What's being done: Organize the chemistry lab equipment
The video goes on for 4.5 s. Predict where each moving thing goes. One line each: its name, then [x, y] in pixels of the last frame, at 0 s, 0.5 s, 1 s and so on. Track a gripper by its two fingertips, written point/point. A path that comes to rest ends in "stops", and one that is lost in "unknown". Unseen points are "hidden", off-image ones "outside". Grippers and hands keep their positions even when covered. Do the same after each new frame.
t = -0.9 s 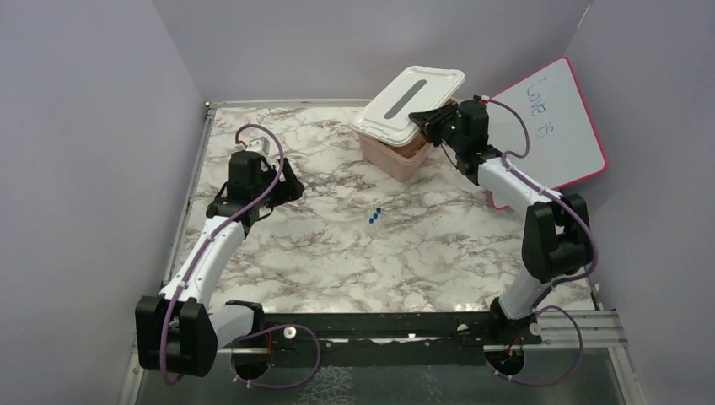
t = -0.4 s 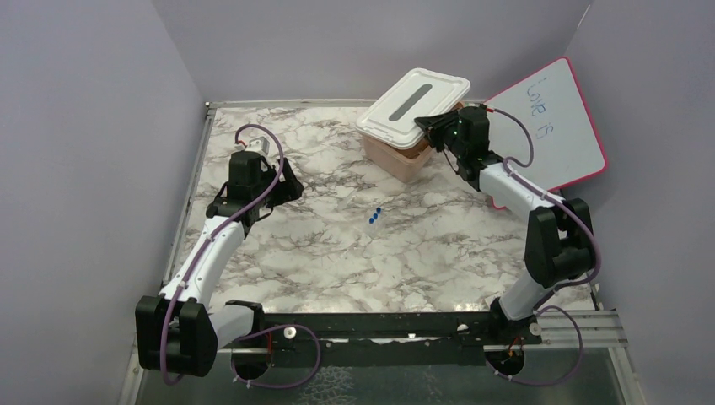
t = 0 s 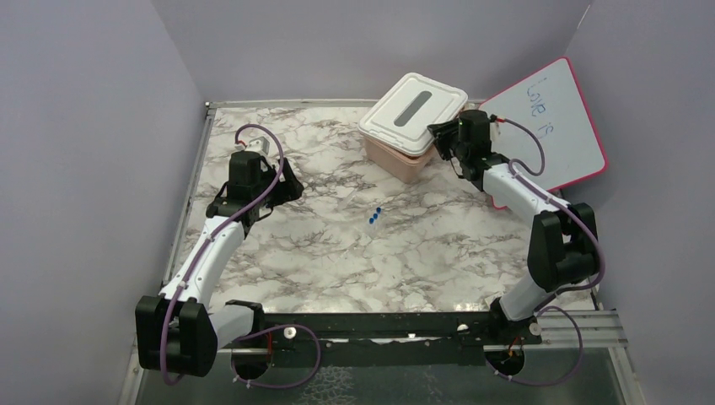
robot's left gripper: [279, 192]/[303, 186] [279, 193]/[303, 187] [279, 193]/[303, 187] [279, 193]/[303, 187] [279, 193]/[303, 187] [279, 193]/[303, 187] [280, 193]/[303, 187] [289, 189]/[312, 185] [264, 170]/[295, 167] [234, 178]/[271, 172]
robot's right gripper: [431, 127]/[435, 139] [442, 130]/[452, 148] [431, 138]/[444, 151] [432, 145]/[441, 155] [426, 142]/[444, 155] [426, 138]/[446, 147] [423, 120]/[438, 124] [417, 130]/[428, 133] [450, 146]/[474, 151] [498, 184]/[528, 191]

